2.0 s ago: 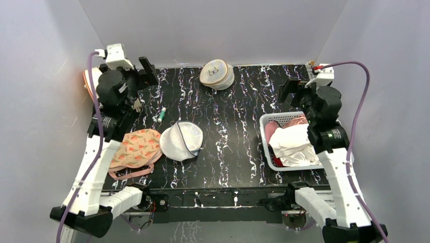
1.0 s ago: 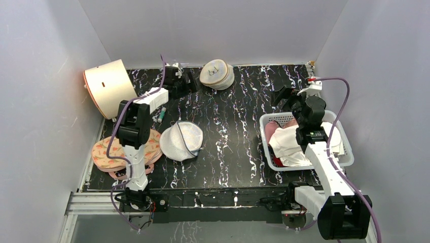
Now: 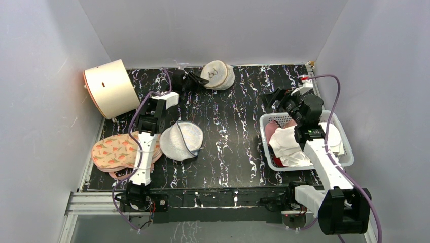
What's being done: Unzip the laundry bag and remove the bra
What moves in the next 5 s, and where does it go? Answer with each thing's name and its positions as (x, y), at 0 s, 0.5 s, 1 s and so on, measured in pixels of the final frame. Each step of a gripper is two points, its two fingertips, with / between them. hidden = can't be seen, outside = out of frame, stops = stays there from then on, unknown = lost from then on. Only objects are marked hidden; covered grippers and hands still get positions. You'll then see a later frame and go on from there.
white mesh laundry bag with beige trim: (218, 75) (219, 88) (220, 114) (224, 124) (223, 124) (220, 125) (220, 128) (218, 134) (219, 138) stops
robot's left gripper: (209, 83)/(210, 82) (208, 89)/(208, 88) (213, 111)/(213, 111) (216, 117)/(216, 117) (211, 116)/(215, 118) (196, 104)/(211, 110) (190, 101)/(207, 106) (192, 102)/(209, 107) (211, 113)/(225, 121) (222, 120)/(233, 128) (224, 122)/(237, 130)
robot's right gripper: (260, 95)/(275, 95) (239, 112)/(253, 110) (229, 120)/(245, 118) (232, 116)/(247, 116) (216, 130)/(225, 131) (230, 108)/(246, 110) (225, 111)/(238, 112) (207, 136)/(221, 135) (237, 117)/(256, 118) (241, 120)/(260, 121) (241, 121)/(261, 122)

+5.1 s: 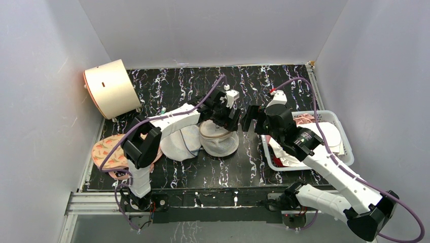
robot's left gripper: (225, 122)/(238, 130) (227, 127)/(230, 129) (228, 123)/(228, 123) (229, 125)/(229, 125) stops
robot's right gripper: (241, 121)/(260, 122) (240, 123)/(259, 124) (237, 125)/(254, 124) (240, 121)/(248, 121) (237, 118)/(240, 117) (234, 120)/(235, 120) stops

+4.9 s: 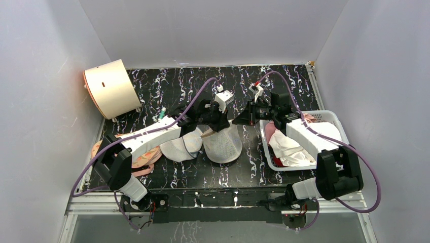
robot's left gripper: (230, 126)/(230, 126) (230, 125)/(230, 125) (227, 122)/(229, 125) (225, 119)/(232, 128) (228, 123)/(228, 123) (229, 121)/(229, 122) (225, 120)/(228, 122) (225, 121)/(227, 123) (227, 120)/(227, 120) (225, 118)/(227, 120) (224, 122)/(228, 125)
robot's right gripper: (233, 121)/(233, 121) (238, 117)/(238, 117) (239, 116)/(239, 116) (232, 115)/(232, 115) (233, 115)/(233, 115) (245, 115)/(245, 115) (241, 116)/(241, 116) (230, 119)/(230, 119) (241, 113)/(241, 113) (243, 115)/(243, 115) (229, 119)/(229, 119)

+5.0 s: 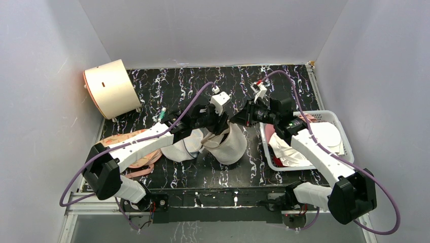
black bra: (228, 143) (228, 140) (233, 142) (231, 145) (230, 143) (237, 142) (239, 143) (234, 146) (237, 145) (238, 143) (235, 141)
robot's left gripper: (223, 120)/(229, 126) (226, 122)/(226, 122) (225, 117)/(226, 119) (223, 120)/(229, 126) (226, 122)/(226, 122) (222, 118)/(222, 118) (221, 115)/(226, 121) (225, 122)/(226, 124) (224, 119)/(224, 119) (222, 118)/(222, 118) (215, 114)/(215, 114)
robot's right gripper: (230, 119)/(230, 119) (234, 115)/(234, 115) (241, 114)/(241, 114) (230, 120)/(230, 120) (234, 115)/(234, 115) (239, 117)/(239, 117) (237, 117)/(237, 117) (233, 118)/(233, 118) (237, 117)/(237, 117) (237, 118)/(240, 118) (235, 114)/(245, 113)

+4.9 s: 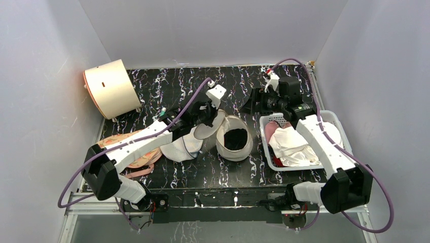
robot's left gripper: (217, 114)/(217, 114) (214, 113)/(214, 113) (203, 107)/(212, 112) (194, 103)/(212, 110) stops
robot's right gripper: (240, 110)/(250, 109) (226, 128)/(232, 126) (238, 131)/(247, 129) (239, 132)/(245, 130) (233, 135)/(237, 134) (228, 134)/(237, 133) (232, 136)/(233, 136) (234, 131)/(234, 131) (229, 131)/(229, 131) (227, 135)/(232, 134) (231, 139)/(239, 137)

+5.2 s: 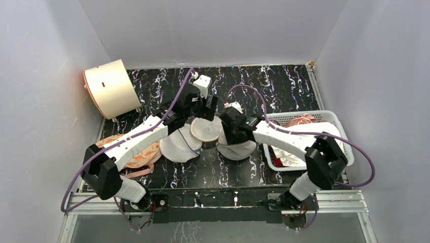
white mesh laundry bag with beige trim: (224, 136) (224, 136) (228, 141) (222, 141) (220, 139) (216, 133) stops
black bra: (237, 141) (237, 141) (240, 145) (236, 141) (233, 136) (228, 129) (228, 126) (228, 126) (231, 120) (229, 116) (232, 113)
robot's right gripper: (232, 140)/(240, 137) (237, 139)/(237, 139) (235, 130)/(235, 130) (227, 122)/(227, 122) (225, 114)/(225, 114) (228, 104)/(228, 104) (228, 104)/(228, 104) (230, 101)/(230, 101) (232, 88)/(232, 88) (233, 84)/(233, 84) (238, 79)/(238, 79)

